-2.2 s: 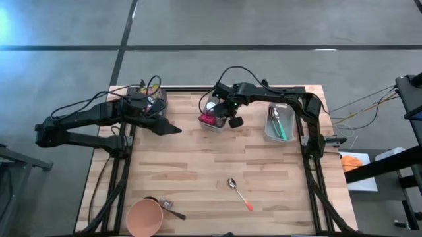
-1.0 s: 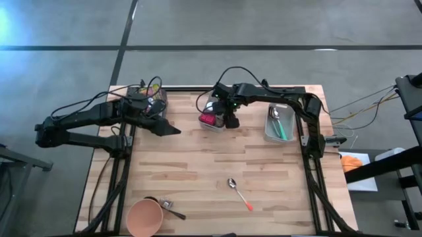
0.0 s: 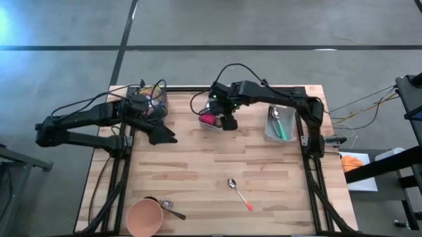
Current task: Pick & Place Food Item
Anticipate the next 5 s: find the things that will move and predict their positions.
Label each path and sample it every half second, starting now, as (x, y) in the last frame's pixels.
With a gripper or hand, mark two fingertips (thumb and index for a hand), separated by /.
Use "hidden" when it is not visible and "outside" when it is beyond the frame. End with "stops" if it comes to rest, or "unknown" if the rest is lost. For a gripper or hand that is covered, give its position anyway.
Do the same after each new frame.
robot's left gripper: (175, 135)/(177, 142) (174, 152)/(173, 165) (173, 168)/(166, 184) (169, 179)/(160, 195) (172, 184)/(166, 201) (176, 191)/(169, 209) (173, 193)/(166, 210) (172, 191)/(165, 208) (173, 191)/(165, 207) (172, 192)/(166, 204) (171, 194)/(167, 202)
robot's right gripper: (221, 120)/(219, 110) (212, 124)/(212, 114) (212, 138)/(212, 127) (208, 139)/(211, 128) (204, 141)/(208, 129) (212, 145)/(216, 133) (215, 150)/(219, 137) stops

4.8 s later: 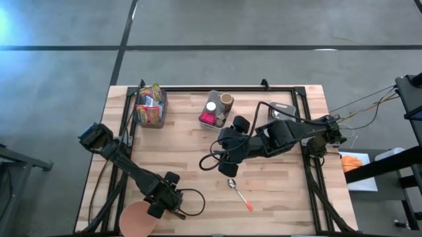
small clear spice jar: hidden hidden hidden (193, 138) (186, 90) (188, 77) (196, 75) (197, 78) (199, 81) (201, 81) (206, 76)
robot's left gripper: (171, 194)/(167, 202) (170, 193)/(167, 201) (182, 182)/(181, 190) (199, 136)/(198, 141) (193, 87)/(190, 89) (190, 70)/(184, 67) (205, 77)/(198, 72) (206, 80)/(198, 76) (207, 84)/(200, 78) stops
robot's right gripper: (215, 151)/(220, 138) (217, 151)/(221, 139) (218, 152)/(222, 140) (212, 144)/(215, 130) (202, 108)/(209, 96) (192, 101)/(198, 88) (194, 93)/(198, 82) (198, 87)/(202, 76) (196, 88)/(200, 77) (198, 86)/(200, 79) (201, 83)/(204, 76)

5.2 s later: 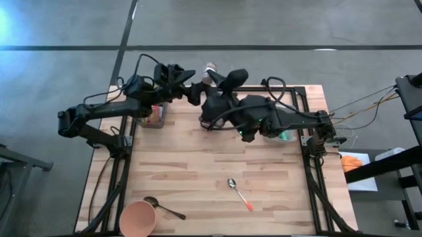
small clear spice jar: (209, 73) (215, 68) hidden hidden hidden hidden (208, 93) (204, 106) (197, 111) stops
robot's left gripper: (209, 83)/(196, 73) (208, 83)/(197, 79) (194, 94)/(189, 96) (176, 97)/(171, 101) (174, 100)/(173, 104) (174, 99)/(174, 104) (176, 98)/(178, 111) (196, 102)/(197, 117) (200, 108)/(199, 122) (201, 109)/(199, 121) (200, 115)/(198, 122)
robot's right gripper: (204, 79)/(209, 72) (210, 73)/(217, 65) (209, 76)/(213, 69) (204, 72)/(208, 67) (205, 83)/(209, 79) (206, 89)/(209, 86) (208, 92)/(208, 88) (203, 106)/(202, 101) (197, 112)/(197, 106) stops

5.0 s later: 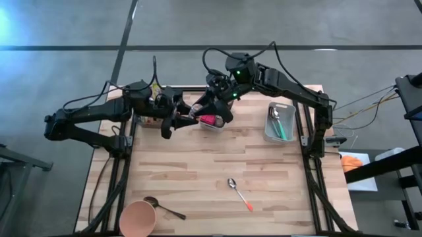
small clear spice jar: (195, 112) (191, 125) (196, 130) (197, 130) (198, 129) (198, 129) (198, 128) (200, 125) (204, 113) (211, 89) (216, 85)
robot's left gripper: (200, 115)/(198, 122) (194, 129)/(192, 134) (198, 133)/(197, 138) (200, 133)/(198, 138) (200, 133)/(198, 138) (200, 133)/(198, 138) (200, 132)/(199, 137) (201, 125)/(199, 134) (183, 125)/(182, 133) (179, 118)/(178, 127) (178, 119)/(178, 128)
robot's right gripper: (195, 114)/(194, 108) (205, 126)/(204, 117) (205, 125)/(204, 116) (204, 129)/(204, 120) (201, 132)/(200, 123) (200, 133)/(199, 124) (199, 131)/(199, 126) (199, 129)/(199, 125) (208, 112)/(209, 107) (211, 88)/(214, 85) (215, 82)/(218, 78)

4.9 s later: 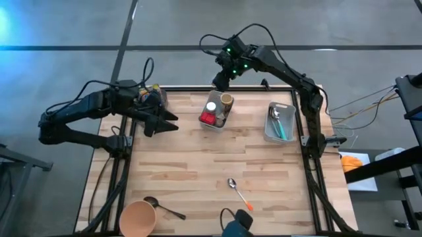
small clear spice jar: (216, 85) hidden hidden hidden hidden hidden hidden hidden hidden hidden (219, 108)
human hand: outside outside outside (232, 236)/(236, 230) (229, 235)/(231, 225) (226, 235)/(227, 222) (225, 234)/(226, 220) (225, 234)/(224, 219) (224, 234)/(223, 218) (224, 235)/(224, 221) (225, 236)/(226, 226)
robot's right gripper: (215, 82)/(218, 78) (212, 90)/(216, 86) (215, 93)/(217, 88) (215, 102)/(217, 96) (216, 104)/(215, 98) (217, 107)/(214, 102) (217, 108)/(214, 103) (219, 110)/(215, 106) (219, 112)/(213, 103) (219, 110)/(212, 99) (221, 107)/(216, 95)

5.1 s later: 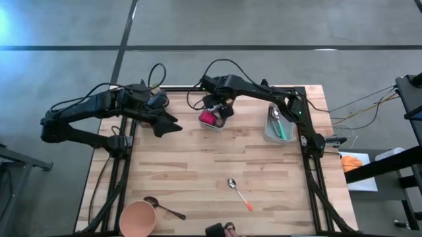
robot's left gripper: (177, 121)/(182, 129) (175, 123)/(179, 131) (176, 117)/(180, 128) (180, 118)/(185, 129) (183, 130)/(182, 142) (178, 130)/(176, 142) stops
robot's right gripper: (220, 108)/(215, 95) (220, 104)/(221, 89) (227, 127)/(234, 114) (235, 161)/(242, 146) (231, 191)/(240, 178) (232, 202)/(241, 191) (235, 197)/(239, 192) (238, 193)/(242, 188) (236, 194)/(238, 188) (235, 193)/(235, 193) (236, 184)/(236, 184)

